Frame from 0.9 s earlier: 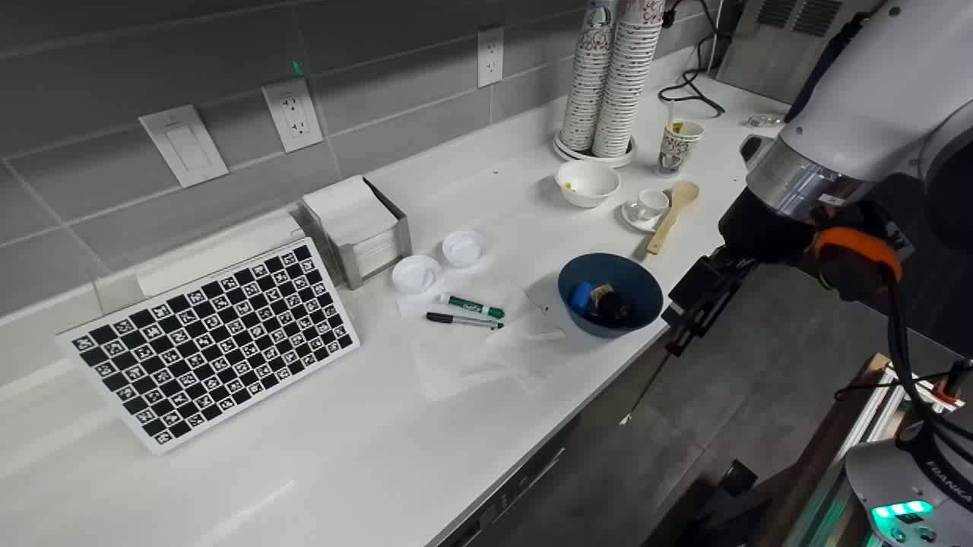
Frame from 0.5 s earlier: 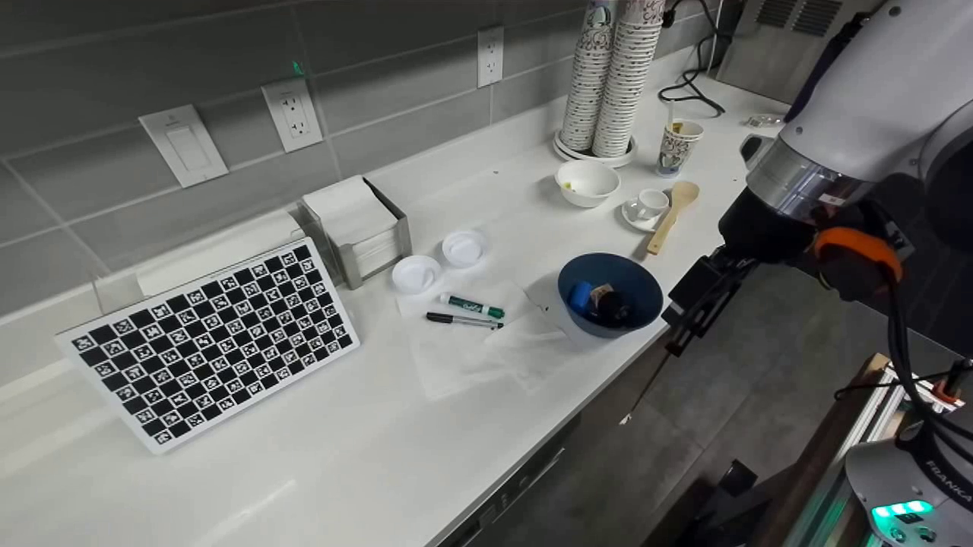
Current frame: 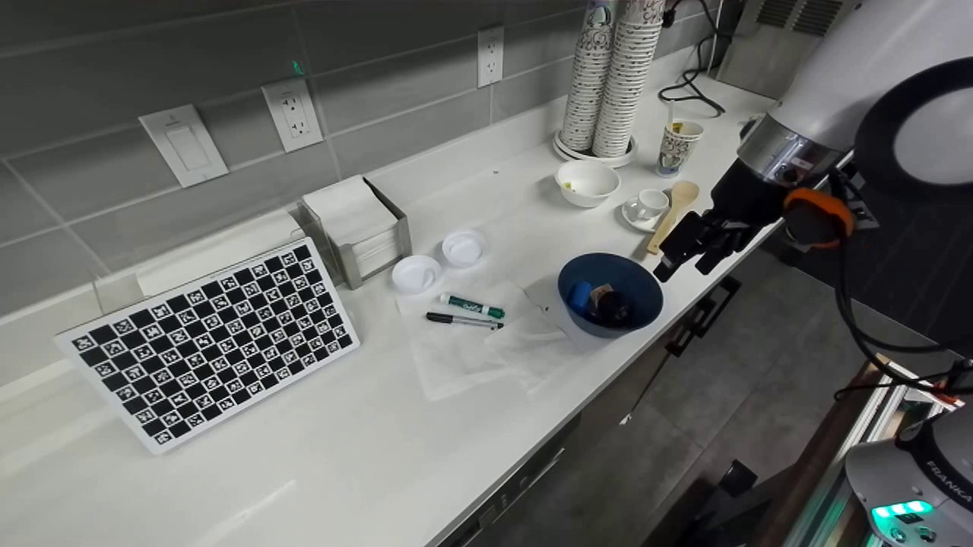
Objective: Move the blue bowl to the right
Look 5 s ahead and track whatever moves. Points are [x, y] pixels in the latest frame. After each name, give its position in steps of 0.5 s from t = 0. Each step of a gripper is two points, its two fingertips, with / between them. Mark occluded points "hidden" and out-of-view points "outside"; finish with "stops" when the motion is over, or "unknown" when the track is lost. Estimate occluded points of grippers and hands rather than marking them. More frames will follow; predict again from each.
blue bowl: [610, 295] [610, 295] [608, 293] [598, 281] [608, 232] [658, 165] [693, 159] [739, 157] [770, 160] [755, 160] [753, 156]
gripper: [699, 270]/[660, 276] [679, 277]/[645, 275] [647, 281]/[631, 280] [624, 280]/[622, 280] [631, 244]/[629, 244] [694, 178]/[692, 177] [709, 174]/[707, 173] [791, 168]/[789, 167] [803, 180]/[801, 178] [772, 176]/[772, 175] [762, 173]/[761, 164]

